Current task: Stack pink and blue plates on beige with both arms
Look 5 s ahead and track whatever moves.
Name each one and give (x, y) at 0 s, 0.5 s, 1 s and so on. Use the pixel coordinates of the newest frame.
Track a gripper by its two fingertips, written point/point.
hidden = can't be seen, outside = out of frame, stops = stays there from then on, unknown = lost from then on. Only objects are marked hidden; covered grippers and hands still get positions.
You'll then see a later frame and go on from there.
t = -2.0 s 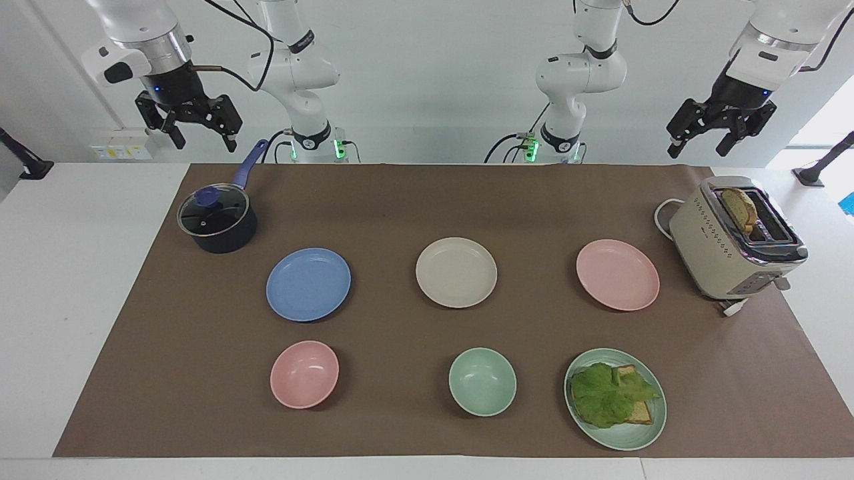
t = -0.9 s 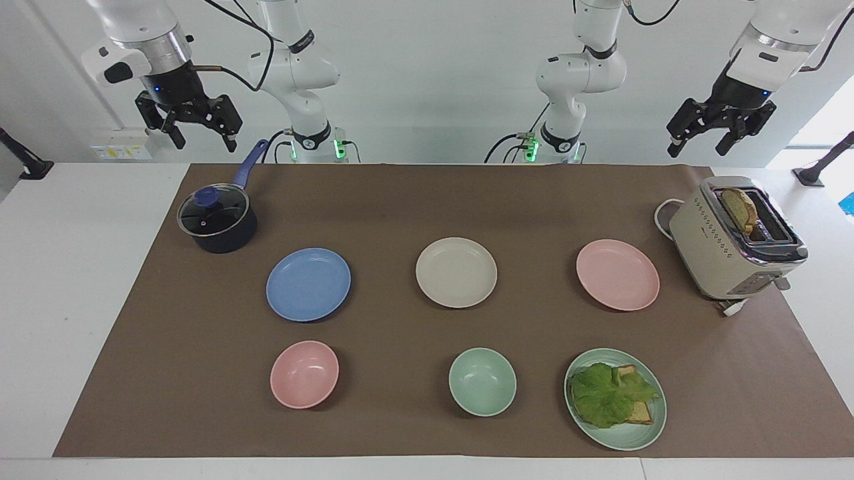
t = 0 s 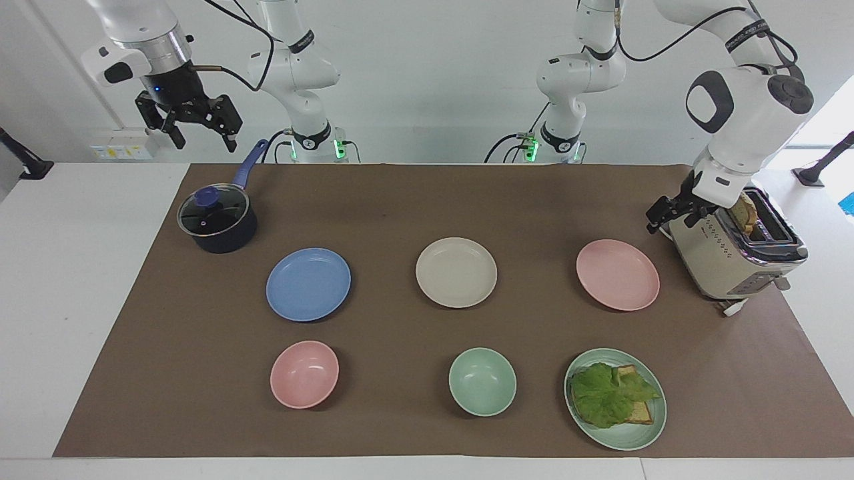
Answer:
pink plate: (618, 275) (618, 275) (618, 275) (617, 275) (614, 276) (614, 276) (595, 267) (533, 256) (484, 249) (460, 257) (457, 270)
robot's left gripper: (654, 229)/(689, 223) (642, 261)/(674, 255) (639, 271)/(670, 264) (642, 273)/(662, 268) (649, 271)/(651, 270) (651, 264)/(652, 264) (636, 250)/(638, 249) (570, 243)/(571, 243) (524, 237)/(526, 237) (494, 252)/(496, 252) (490, 259)/(499, 258)

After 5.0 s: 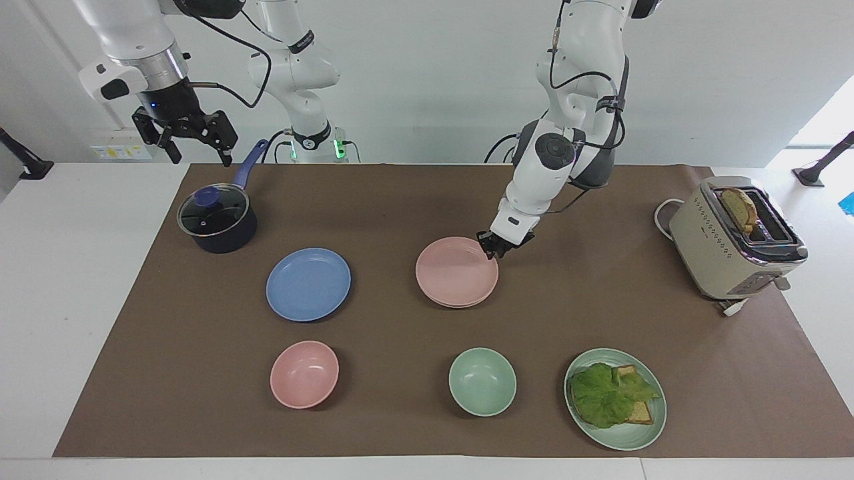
blue plate: (308, 284) (308, 284) (308, 284) (308, 284) (308, 284) (308, 284) (309, 284) (311, 285) (311, 278) (333, 261) (387, 247)
robot's left gripper: (490, 259)/(499, 257) (491, 259)/(524, 253) (562, 251)/(598, 248) (619, 236)/(658, 234) (637, 203)/(680, 201) (647, 186)/(691, 184) stops
robot's right gripper: (179, 160)/(226, 163) (183, 164)/(229, 167) (208, 214)/(251, 216) (229, 260)/(269, 259) (246, 279)/(282, 279) (250, 283)/(285, 283) (261, 284)/(283, 284) (271, 285)/(273, 285) (266, 276)/(268, 276) (286, 255)/(288, 254) (344, 247)/(346, 247)

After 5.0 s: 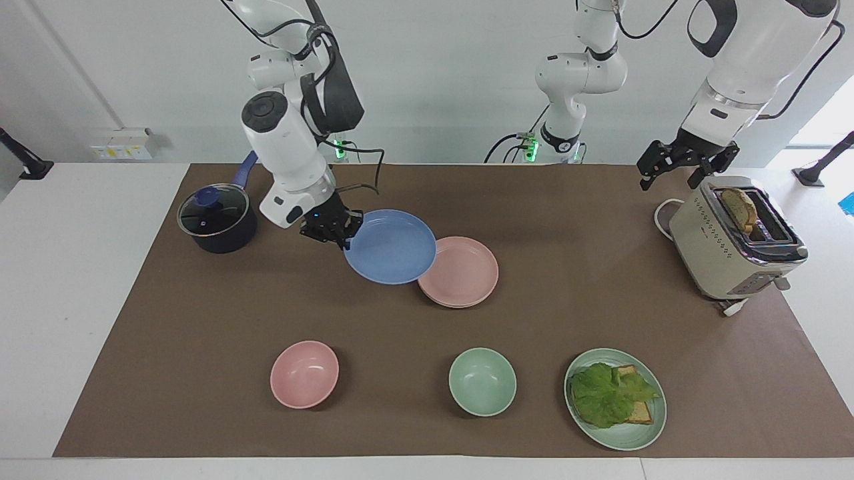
blue plate: (390, 247) (436, 255) (456, 264) stops
robot's right gripper: (347, 247)/(349, 246) (401, 258)/(403, 258) (413, 264)/(415, 264) (412, 266)/(414, 266) (415, 268)/(417, 268) (404, 269)/(429, 265) (354, 264)/(393, 261) (294, 237)/(335, 239) (232, 196)/(274, 201) (199, 158)/(243, 164) (189, 159)/(233, 164)

